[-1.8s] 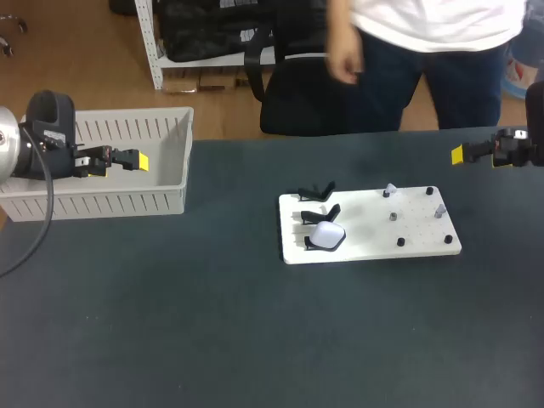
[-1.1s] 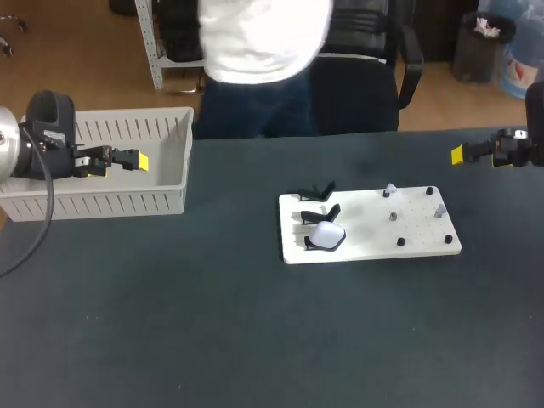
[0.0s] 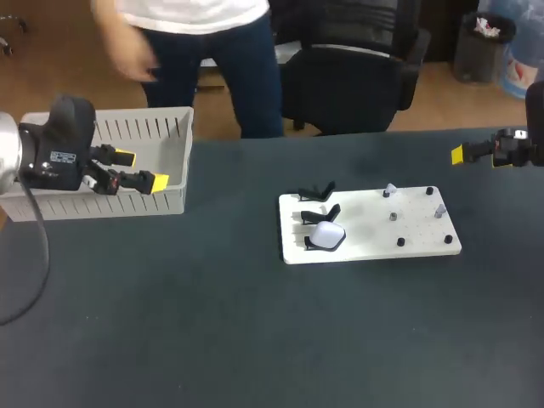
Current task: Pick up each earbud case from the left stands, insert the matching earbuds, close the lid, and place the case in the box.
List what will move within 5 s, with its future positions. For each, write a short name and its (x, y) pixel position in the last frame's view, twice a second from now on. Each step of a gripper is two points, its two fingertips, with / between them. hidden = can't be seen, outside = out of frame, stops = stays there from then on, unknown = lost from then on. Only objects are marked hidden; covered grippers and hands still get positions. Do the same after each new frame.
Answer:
robot's left gripper: (135, 159)/(164, 181) (155, 151)/(166, 189) (180, 161)/(185, 201) (240, 187)/(247, 228) (276, 206)/(281, 245) (281, 206)/(286, 245) (297, 207)/(300, 244) (305, 212)/(312, 248) (311, 216)/(318, 249) (318, 220)/(325, 251) (321, 224)/(327, 250)

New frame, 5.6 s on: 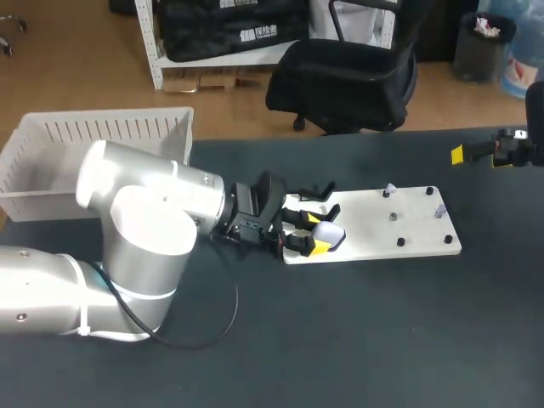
lavender earbud case: (327, 235) (327, 235) (328, 233) (329, 215) (338, 191) (359, 178) (377, 171) (380, 171) (382, 173) (370, 167) (363, 158)
robot's left gripper: (322, 229)/(327, 246) (324, 232)/(327, 245) (325, 232)/(327, 242) (322, 214)/(325, 223) (334, 185)/(337, 195) (357, 174)/(359, 185) (376, 169)/(378, 180) (380, 171)/(382, 182) (381, 173)/(383, 185) (371, 172)/(372, 182) (356, 154)/(358, 163)
robot's right gripper: (456, 159)/(494, 162) (456, 159)/(494, 162) (456, 159)/(494, 162) (456, 159)/(494, 162) (452, 163)/(490, 164) (408, 188)/(443, 184) (394, 186)/(428, 182) (392, 181)/(425, 177) (394, 176)/(427, 171) (414, 177)/(449, 171) (433, 183)/(473, 176)

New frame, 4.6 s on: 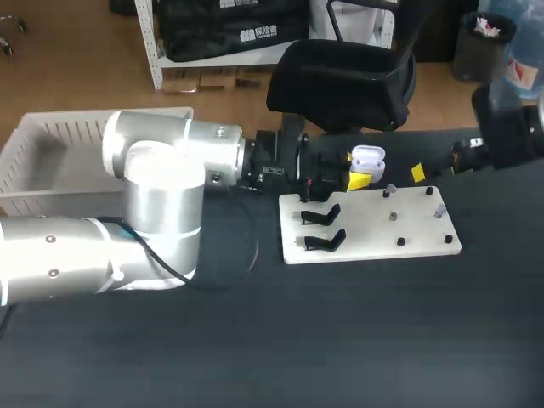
lavender earbud case: (367, 165) (362, 157) (358, 151) (360, 152) (356, 151) stops
robot's left gripper: (367, 167)/(369, 177) (355, 151)/(356, 160) (361, 153)/(363, 162) (360, 154)/(362, 164) (357, 153)/(358, 163) stops
robot's right gripper: (418, 177)/(454, 170) (435, 190)/(476, 180) (437, 194)/(481, 183) (437, 193)/(484, 181) (436, 202)/(485, 187) (428, 212)/(475, 196) (421, 214)/(467, 198) (428, 213)/(461, 199) (431, 219)/(457, 208) (435, 219)/(456, 210) (437, 218)/(454, 211)

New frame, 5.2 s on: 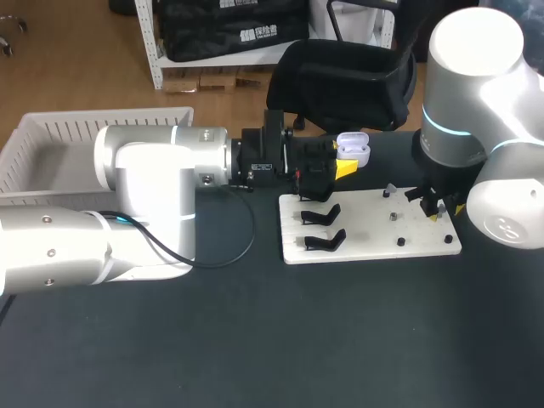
lavender earbud: (440, 210) (440, 210) (445, 208) (448, 187) (441, 176) (419, 165) (387, 160) (373, 156) (358, 145) (347, 138) (350, 139)
robot's right gripper: (437, 217)/(454, 211) (437, 217)/(452, 211) (442, 214)/(451, 211) (445, 193)/(455, 190) (439, 173)/(449, 170) (406, 173)/(417, 173) (388, 161)/(398, 165) (380, 159)/(389, 164) (357, 138)/(366, 143) (349, 137)/(357, 141) (354, 138)/(362, 142)

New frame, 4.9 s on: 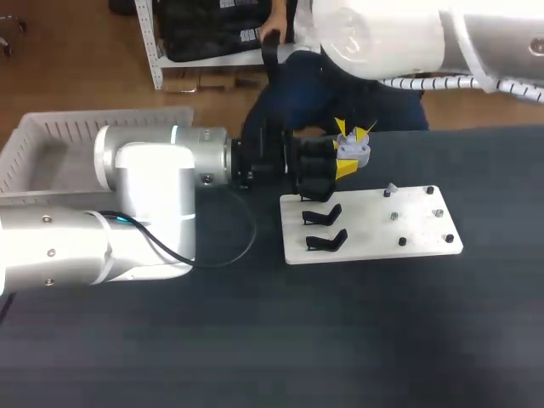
lavender earbud: (350, 138) (350, 143) (352, 145) (354, 146) (355, 146) (354, 146) (354, 148) (354, 151) (352, 150) stops
robot's right gripper: (353, 136)/(362, 139) (353, 141)/(361, 145) (355, 144)/(363, 148) (358, 144)/(366, 148) (359, 144)/(367, 148) (357, 143)/(366, 148) (357, 145)/(365, 149) (356, 150)/(364, 154) (357, 150)/(365, 154) (351, 144)/(368, 152) (340, 126)/(384, 140)

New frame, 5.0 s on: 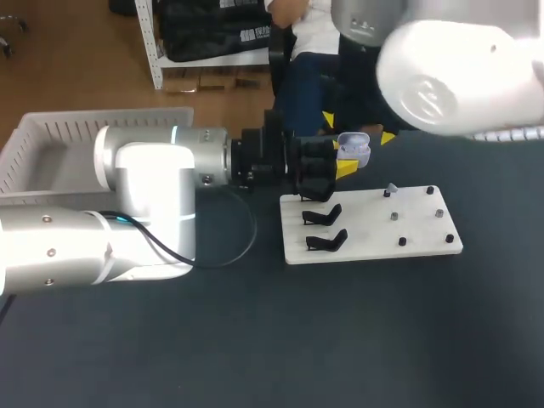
robot's right gripper: (340, 126)/(384, 140) (351, 134)/(410, 148) (354, 135)/(412, 150) (379, 154)/(438, 158) (404, 172)/(459, 173) (395, 182)/(447, 182) (393, 183)/(445, 189) (391, 190)/(437, 198) (382, 190)/(410, 196) (380, 189)/(405, 197) (384, 189)/(402, 195)

